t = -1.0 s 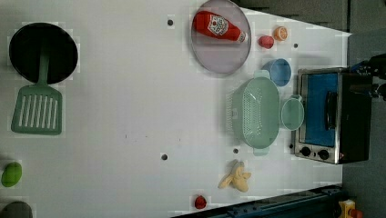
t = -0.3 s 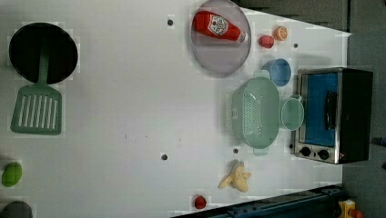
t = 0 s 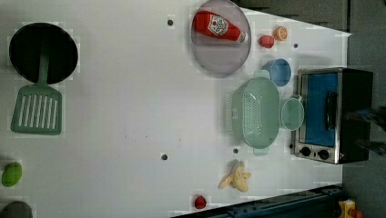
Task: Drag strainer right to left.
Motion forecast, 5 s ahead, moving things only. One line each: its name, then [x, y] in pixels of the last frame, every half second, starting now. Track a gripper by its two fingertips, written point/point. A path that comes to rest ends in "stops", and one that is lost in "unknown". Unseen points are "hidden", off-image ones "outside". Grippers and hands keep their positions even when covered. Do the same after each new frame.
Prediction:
green oval strainer: [254, 113] [254, 113] [254, 113] [254, 113] [250, 113] [241, 115] [224, 118] [198, 122] [178, 121] [162, 120] [151, 117]
black robot gripper: [344, 116]/[354, 142] [272, 104]/[280, 128] [252, 106]/[257, 130] [246, 106]/[249, 130] [240, 106]/[240, 131] [230, 105]/[229, 133] [209, 109]/[209, 139] [179, 111]/[179, 142] [157, 110]/[155, 142] [138, 109]/[136, 142] [132, 107]/[133, 139]

